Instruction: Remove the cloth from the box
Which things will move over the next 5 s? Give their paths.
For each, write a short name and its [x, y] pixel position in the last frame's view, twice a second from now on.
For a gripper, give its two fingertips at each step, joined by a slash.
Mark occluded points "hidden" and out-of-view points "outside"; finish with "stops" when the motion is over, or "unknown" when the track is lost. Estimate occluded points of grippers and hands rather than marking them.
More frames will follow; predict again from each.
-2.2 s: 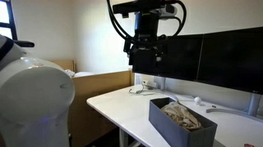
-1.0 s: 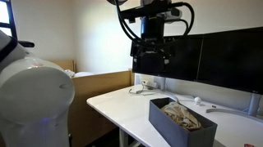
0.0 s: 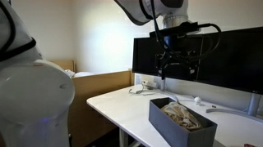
beige cloth: [181, 117] [181, 117] [181, 117] [181, 117] [181, 118] [182, 117] [182, 116] [182, 116] [182, 116] [180, 117] [176, 118]
gripper: [189, 80]/[165, 80] [190, 92]/[166, 89] [189, 107]/[167, 101] [190, 107]/[168, 103] [188, 121]/[167, 115] [188, 123]/[168, 117] [189, 114]/[170, 109] [192, 103]/[173, 101] [189, 113]/[171, 109] [183, 122]/[167, 118] [176, 121]/[168, 119]

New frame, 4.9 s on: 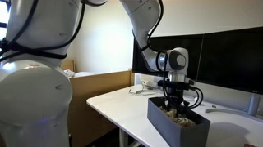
beige cloth: [176, 118] [171, 117] [172, 111] [168, 96] [147, 73] [136, 86] [125, 99] [121, 104] stops
gripper: [177, 121]/[168, 118] [169, 119]/[166, 118] [172, 102]/[169, 101] [168, 79]/[165, 79] [147, 61]/[144, 62] [126, 63]/[124, 64] [129, 69]/[123, 72] [144, 73]/[133, 75] [158, 89]/[144, 89] [175, 105]/[159, 102] [177, 117]/[162, 111]

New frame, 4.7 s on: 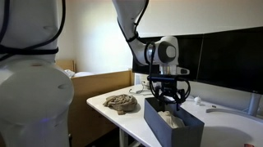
white cloth: [171, 122] [171, 122] [172, 123] [173, 124] [166, 120] [161, 111] [156, 93] [141, 76] [129, 76] [122, 91] [120, 99]
gray fabric box: [173, 122] [173, 122] [174, 123] [175, 124] [171, 123] [167, 122] stops
gripper: [177, 110]/[162, 106] [179, 120]/[164, 114] [179, 134]/[164, 126] [178, 136]/[170, 132] [172, 132]/[169, 130] [162, 110]/[161, 109] [162, 84]/[161, 84] [147, 65]/[147, 65] [130, 68]/[130, 69] [126, 83]/[124, 83] [120, 83]/[113, 84]

